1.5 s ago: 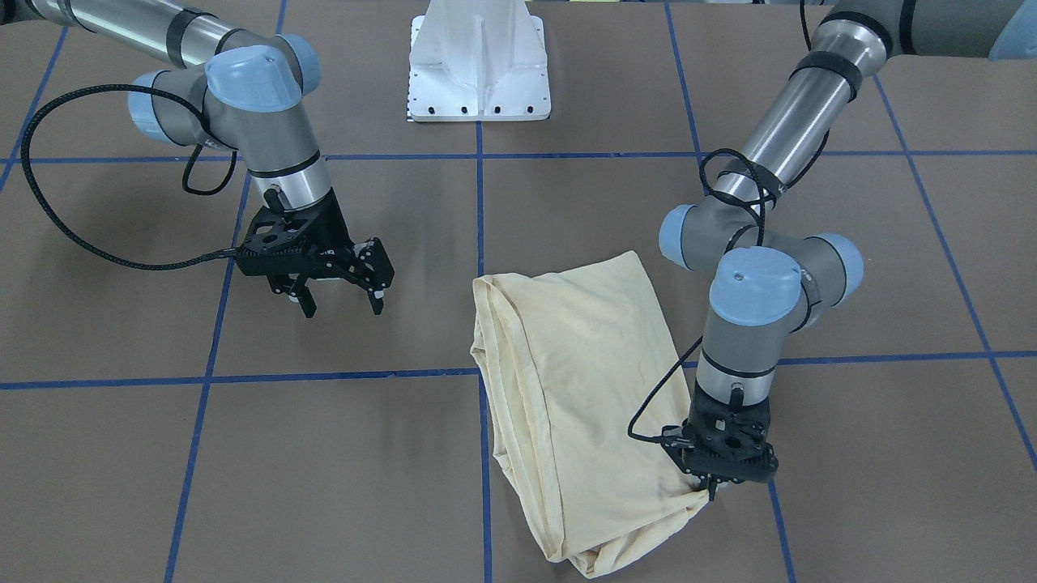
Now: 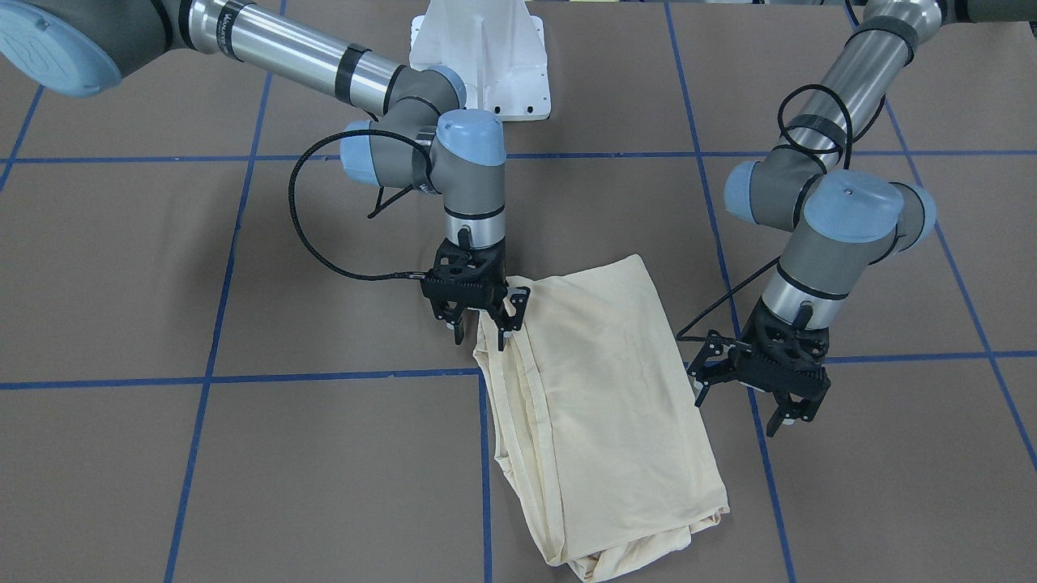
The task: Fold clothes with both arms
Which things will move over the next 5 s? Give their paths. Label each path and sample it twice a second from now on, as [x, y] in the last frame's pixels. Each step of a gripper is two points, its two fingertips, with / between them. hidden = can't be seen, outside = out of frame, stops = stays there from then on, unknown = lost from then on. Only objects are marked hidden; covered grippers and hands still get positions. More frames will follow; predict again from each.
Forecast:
cream folded garment: [598, 415] [598, 415] [598, 415] [599, 415] [599, 415] [578, 401] [525, 367] [513, 360] stops
robot's right gripper: [500, 347]/[461, 341] [494, 348]/[466, 344] [496, 349]/[468, 345] [501, 351]/[473, 347] [494, 350]/[490, 350] [483, 340]/[482, 340] [426, 283]/[425, 283] [431, 268]/[408, 267] [475, 283]/[419, 279] [468, 275]/[413, 274] [452, 263]/[397, 263]

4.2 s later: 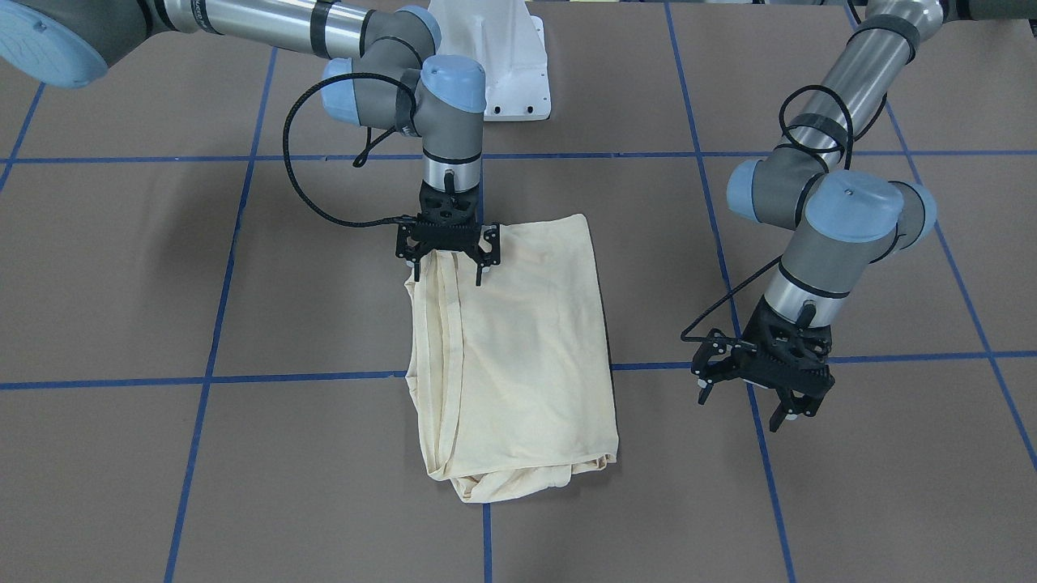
robot's left gripper: [768, 426]/[703, 401] [769, 426]/[704, 401] [769, 427]/[704, 402] [769, 427]/[704, 401] [768, 426]/[703, 401] [766, 425]/[701, 400] [765, 425]/[701, 400] [764, 424]/[699, 400] [763, 424]/[699, 400] [751, 412]/[687, 388] [674, 308]/[616, 288]
robot's right gripper: [475, 282]/[419, 279] [464, 269]/[409, 268] [449, 262]/[394, 261] [450, 262]/[396, 260] [459, 256]/[408, 257] [443, 259]/[427, 261] [434, 262]/[428, 263] [399, 258]/[398, 258] [411, 243]/[378, 244] [421, 258]/[362, 262] [367, 256]/[309, 264]

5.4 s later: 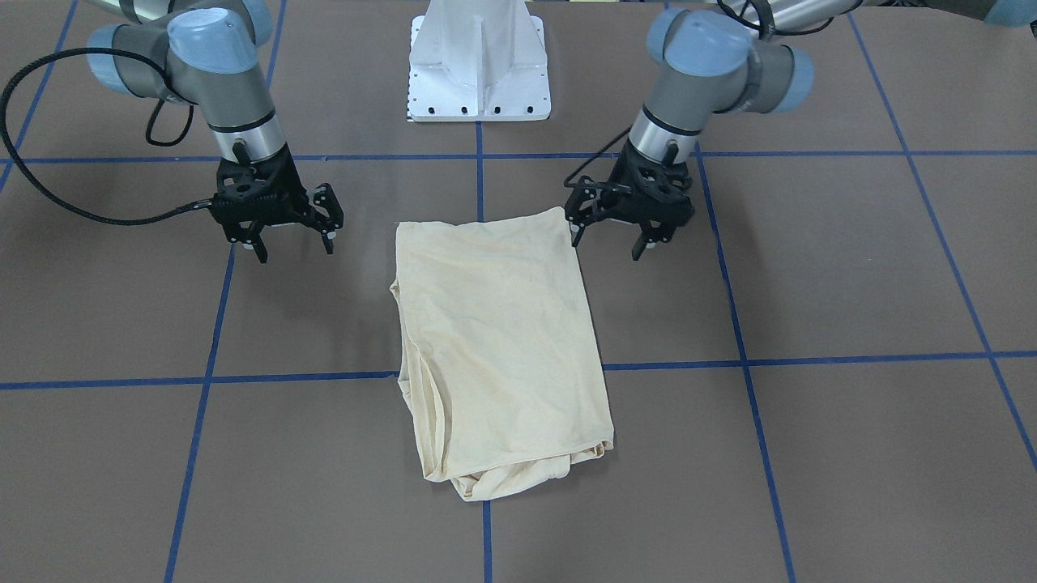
robot's left gripper: [608, 233]/[555, 224] [591, 225]/[548, 222] [579, 227]/[554, 225] [575, 224]/[551, 223] [564, 220]/[548, 219] [562, 219]/[549, 218] [555, 217]/[554, 217] stops
robot's right gripper: [306, 246]/[245, 255] [300, 244]/[238, 254] [300, 246]/[238, 255] [300, 246]/[239, 255] [300, 246]/[238, 255] [300, 247]/[238, 255] [307, 249]/[246, 257] [360, 259]/[305, 264] [409, 275]/[368, 274] [416, 281]/[382, 279] [412, 285]/[386, 284]

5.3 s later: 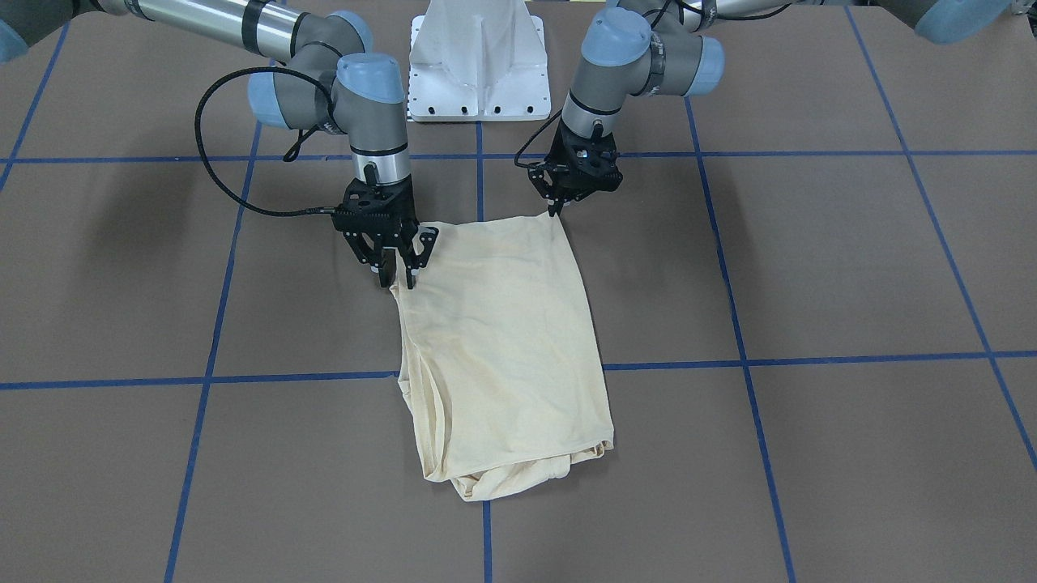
cream folded garment: [501, 353] [501, 353] [488, 305] [474, 253] [463, 217] [461, 242] [460, 261] [460, 269] [460, 276] stops
robot's left gripper: [553, 215]/[552, 214] [553, 214]/[552, 214] [549, 209]/[549, 209] [543, 150]/[542, 150] [550, 80]/[549, 80] [545, 143]/[544, 143] [547, 235]/[546, 235] [550, 301]/[548, 301] [609, 311]/[567, 298] [671, 304]/[609, 280] [676, 304]/[614, 281]
robot's right gripper: [410, 286]/[386, 285] [406, 287]/[397, 286] [406, 277]/[404, 277] [401, 174]/[399, 174] [388, 134]/[386, 135] [386, 184]/[384, 184] [376, 243]/[374, 243] [375, 293]/[363, 292] [416, 281]/[359, 282] [498, 248]/[439, 242] [536, 258]/[481, 247]

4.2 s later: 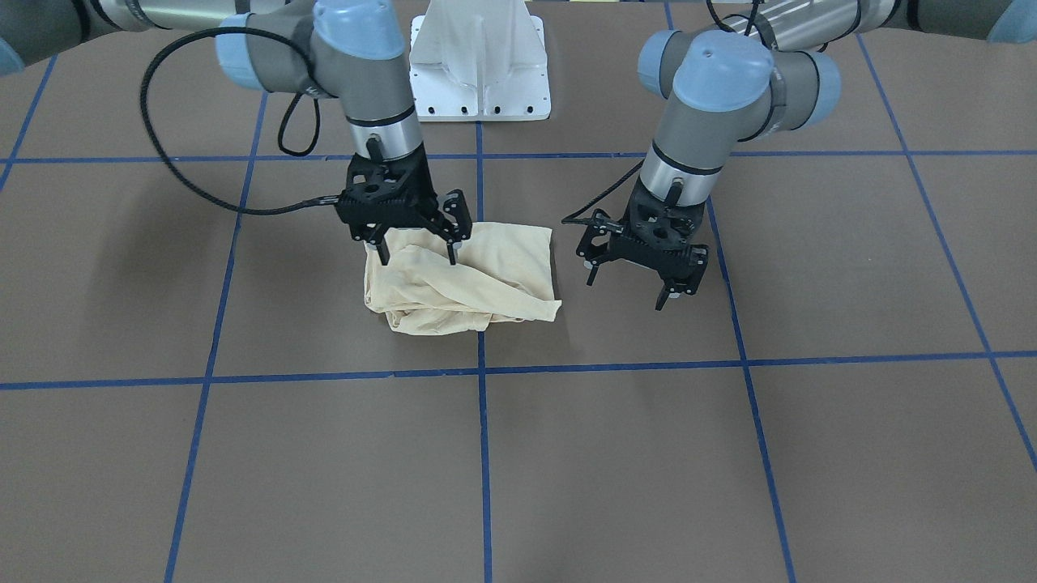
robot's left gripper: [650, 306]/[592, 285] [674, 304]/[612, 280] [678, 305]/[615, 282] [681, 307]/[618, 284] stops
robot's right gripper: [450, 262]/[388, 263] [520, 254]/[464, 245] [537, 258]/[483, 246] [538, 251]/[485, 240] [511, 289]/[466, 281] [486, 369]/[448, 367] [506, 365]/[453, 366] [478, 267]/[418, 262] [476, 270]/[424, 263] [427, 329]/[396, 325] [394, 386]/[369, 385]

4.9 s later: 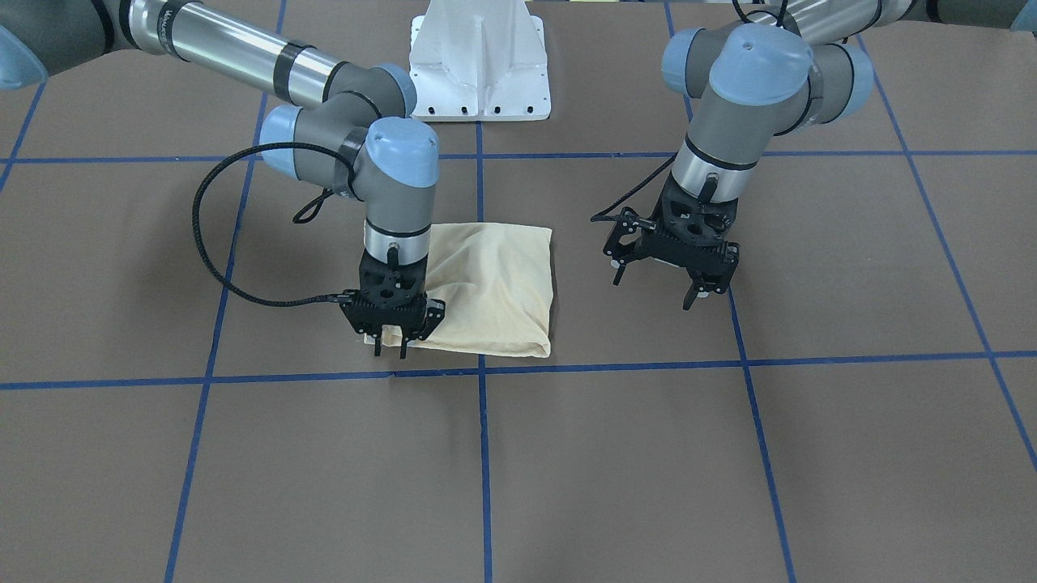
robot's left gripper: [684, 302]/[621, 279] [685, 299]/[622, 276] [713, 270]/[649, 246] [812, 233]/[744, 210] [986, 215]/[904, 195] outside/[1021, 199] outside outside outside stops
robot's right gripper: [392, 379]/[369, 377] [413, 376]/[365, 376] [339, 310]/[268, 314] [103, 250]/[17, 262] outside outside outside outside outside outside outside

